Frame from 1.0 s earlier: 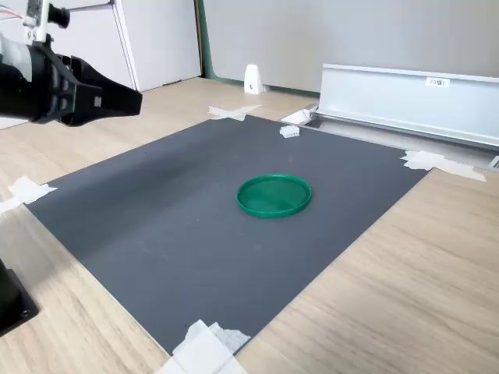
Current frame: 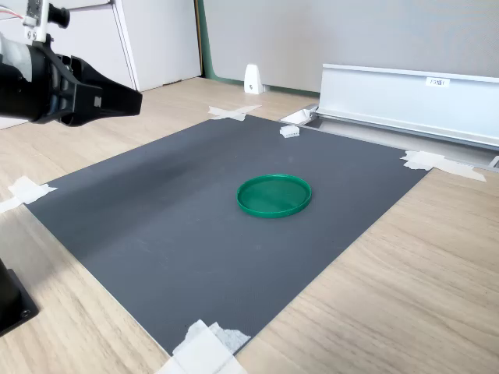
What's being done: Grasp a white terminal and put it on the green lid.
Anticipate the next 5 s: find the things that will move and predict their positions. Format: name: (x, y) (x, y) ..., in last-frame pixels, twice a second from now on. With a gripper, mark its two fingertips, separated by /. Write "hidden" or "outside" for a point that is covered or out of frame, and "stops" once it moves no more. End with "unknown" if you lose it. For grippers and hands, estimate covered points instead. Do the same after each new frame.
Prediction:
white terminal block: (289, 132) (289, 132) (289, 132) (289, 132) (289, 132) (289, 132) (289, 132) (289, 132) (289, 132) (282, 129) (272, 126)
gripper: (131, 103)/(131, 103) (131, 103)/(131, 103) (131, 103)/(131, 103) (131, 120)/(132, 120) (161, 85)/(161, 85) (228, 82)/(229, 82) (261, 89)/(298, 93) (263, 116)/(300, 125) (268, 120)/(306, 128) (273, 129)/(304, 135) (274, 129)/(294, 133)

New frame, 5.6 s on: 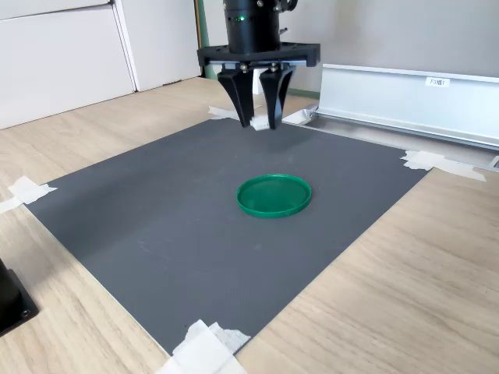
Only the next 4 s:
white terminal block: (260, 122) (260, 183) (268, 184) (272, 186) (275, 187) stops
gripper: (248, 123)/(274, 125) (247, 180)/(276, 185) (254, 182)/(284, 185) (252, 182)/(309, 182) (264, 98)/(296, 96) outside (141, 79)/(141, 79) (132, 91)/(132, 91) (131, 78)/(131, 78)

